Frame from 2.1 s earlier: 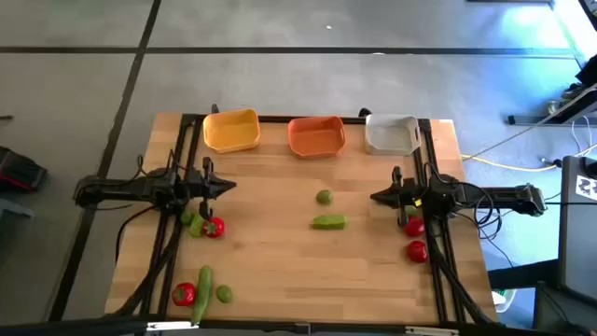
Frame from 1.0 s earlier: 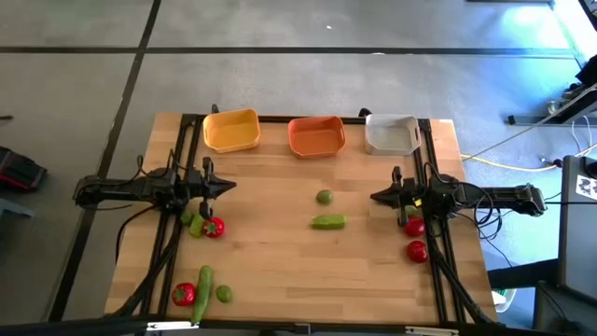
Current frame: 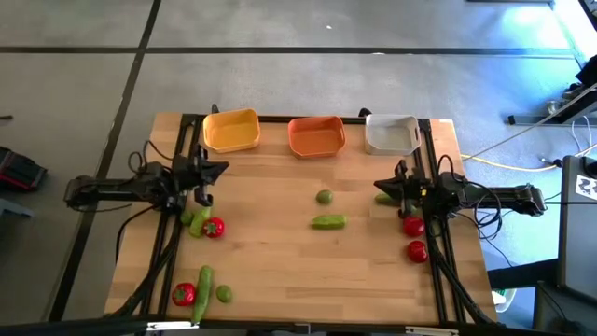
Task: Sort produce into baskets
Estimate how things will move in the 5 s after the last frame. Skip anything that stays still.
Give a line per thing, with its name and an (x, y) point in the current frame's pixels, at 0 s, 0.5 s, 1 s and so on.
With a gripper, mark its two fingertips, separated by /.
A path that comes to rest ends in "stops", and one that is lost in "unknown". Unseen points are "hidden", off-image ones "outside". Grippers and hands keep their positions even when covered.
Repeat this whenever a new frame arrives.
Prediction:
small green lime: (324, 197) (324, 197) (324, 197) (324, 197) (324, 197) (324, 197) (324, 196) (326, 190) (322, 151) (312, 126) (315, 127)
robot's left gripper: (230, 164)/(230, 164) (258, 163)/(258, 163) (299, 163)/(299, 163) (317, 158)/(320, 166) (327, 163)/(331, 177) (328, 184)/(330, 197) (326, 189)/(327, 202) (330, 189)/(330, 197) (323, 139)/(327, 149) (309, 118)/(315, 126) (306, 125)/(313, 131)
robot's right gripper: (374, 182)/(374, 182) (380, 167)/(380, 167) (383, 163)/(383, 163) (381, 168)/(381, 168) stops

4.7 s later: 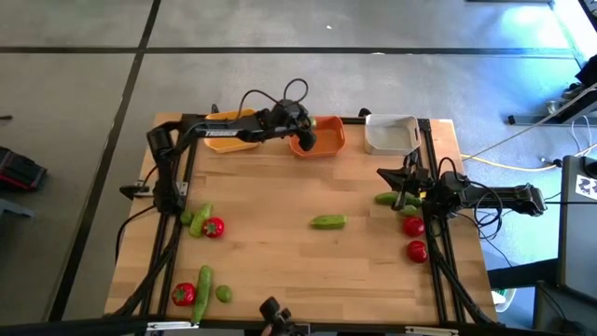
small green lime: (309, 123) (320, 130) (331, 136) stops
short light green cucumber: (328, 222) (328, 222) (328, 222) (328, 222) (328, 222) (328, 222) (328, 222) (328, 222) (328, 221) (328, 218) (326, 201)
robot's left gripper: (307, 120)/(313, 127) (307, 125)/(314, 133) (310, 127)/(317, 138) (297, 157)/(301, 171) (264, 198)/(268, 212) (280, 201)/(283, 215) (311, 200)/(313, 214) (321, 205)/(322, 219) (327, 210)/(327, 223) (326, 211)/(326, 222) (327, 202)/(328, 210)

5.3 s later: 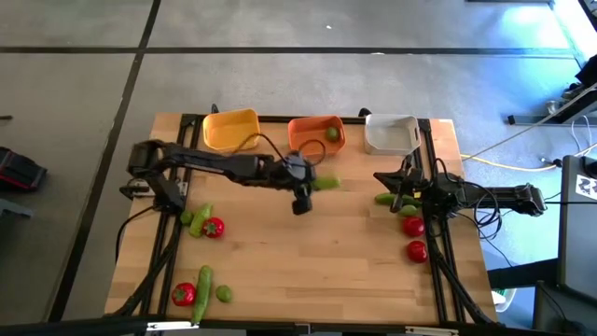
short light green cucumber: (322, 183) (283, 140) (252, 120) (235, 122) (230, 130) hidden (229, 133) stops
robot's left gripper: (315, 176)/(317, 186) (274, 131)/(279, 140) (238, 122)/(246, 127) (228, 125)/(236, 129) (225, 125)/(237, 131) (248, 141)/(256, 151) (241, 176)/(248, 187) (242, 192)/(248, 204) (229, 195)/(239, 212) (223, 202)/(235, 222) (209, 210)/(224, 228)

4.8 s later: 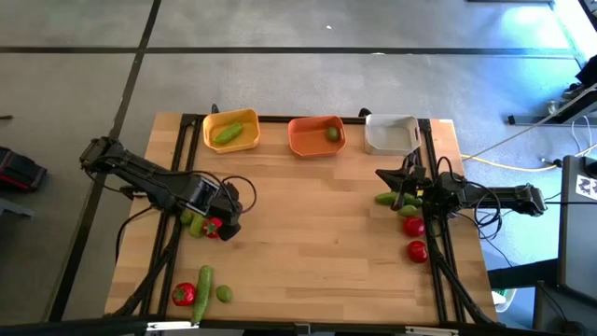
red tomato: (214, 227) (214, 227) (214, 227) (214, 227) hidden (243, 148) (243, 144) (244, 139) (245, 134) (241, 136) (238, 138)
robot's left gripper: (217, 207)/(230, 226) (209, 214)/(223, 232) (209, 218)/(222, 236) (212, 221)/(222, 234) (231, 194)/(240, 208) (236, 154)/(247, 167) (240, 126)/(251, 136) (232, 126)/(248, 137) (236, 130)/(251, 144) (228, 159)/(242, 176) (215, 178)/(232, 193)

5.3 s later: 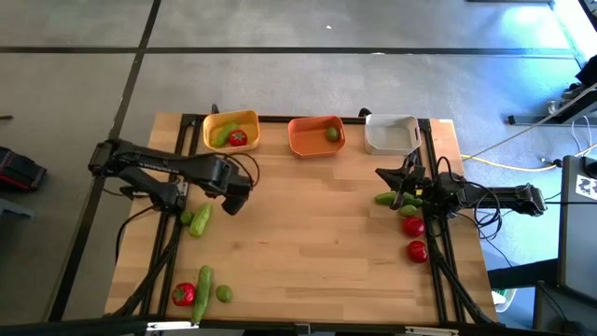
short light green cucumber: (201, 220) (201, 220) (201, 220) (201, 222) (204, 220) (225, 207) (260, 195) (291, 185) (309, 181) (323, 178) (323, 178)
robot's left gripper: (209, 184)/(227, 199) (206, 193)/(221, 210) (195, 205)/(211, 220) (198, 210)/(213, 221) (202, 212)/(209, 219) (229, 197)/(236, 204) (272, 186)/(277, 194) (298, 176)/(301, 186) (315, 166)/(318, 177) (327, 167)/(330, 178) (327, 167)/(330, 178)
robot's right gripper: (376, 170)/(376, 170) (376, 171)/(376, 171) (376, 171)/(376, 171) (376, 171)/(376, 171) (376, 171)/(376, 171) (376, 171)/(376, 171) (374, 178)/(374, 178) (373, 183)/(375, 171) (367, 181)/(370, 166) (347, 182)/(351, 166) (323, 189)/(326, 172)

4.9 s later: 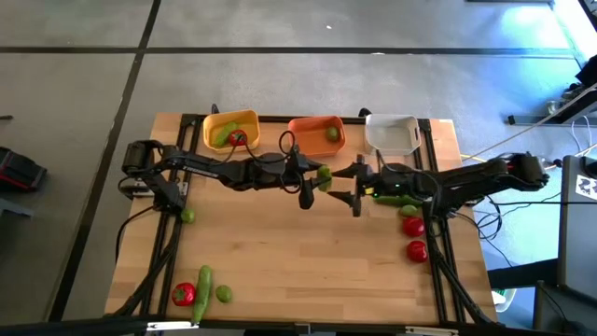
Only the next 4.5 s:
short light green cucumber: (324, 178) (323, 179) (325, 181) (326, 181) (355, 153) (375, 127) (380, 124) (382, 127) (386, 140) (383, 141)
robot's left gripper: (327, 168)/(330, 178) (328, 171)/(331, 182) (329, 172)/(332, 184) (326, 170)/(331, 188) (312, 175)/(318, 192) stops
robot's right gripper: (327, 191)/(329, 175) (318, 186)/(323, 169) (319, 186)/(321, 177) (321, 185)/(322, 176) (354, 150)/(360, 142) (373, 127)/(380, 121) (378, 130)/(384, 126) (377, 133)/(385, 129) (377, 127)/(389, 120) (375, 142)/(385, 131)

